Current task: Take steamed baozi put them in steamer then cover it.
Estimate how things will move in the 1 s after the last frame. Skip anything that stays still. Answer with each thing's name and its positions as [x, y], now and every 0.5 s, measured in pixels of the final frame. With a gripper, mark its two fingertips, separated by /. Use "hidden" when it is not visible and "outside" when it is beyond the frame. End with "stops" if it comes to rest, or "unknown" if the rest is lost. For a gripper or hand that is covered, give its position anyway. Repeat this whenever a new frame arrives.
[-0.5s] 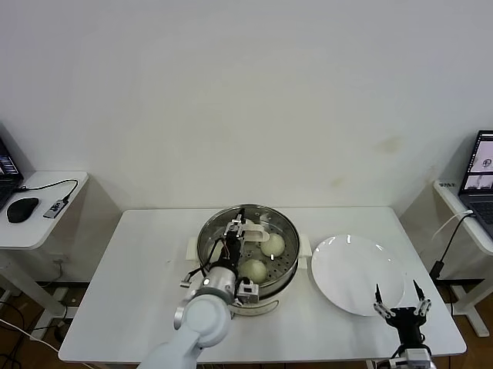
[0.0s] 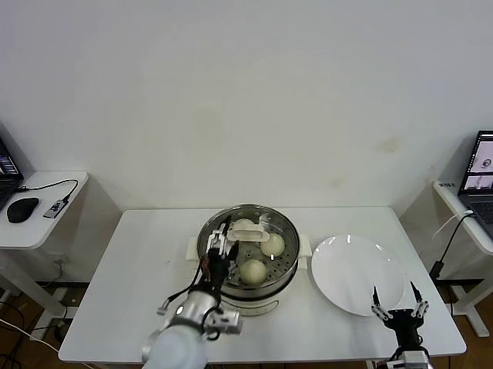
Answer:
robot's left gripper: [231, 214]/[240, 239] [191, 247]/[221, 268] [144, 300]/[182, 304]
robot's right gripper: [411, 282]/[376, 286] [405, 284]/[370, 289] [387, 300]/[354, 307]

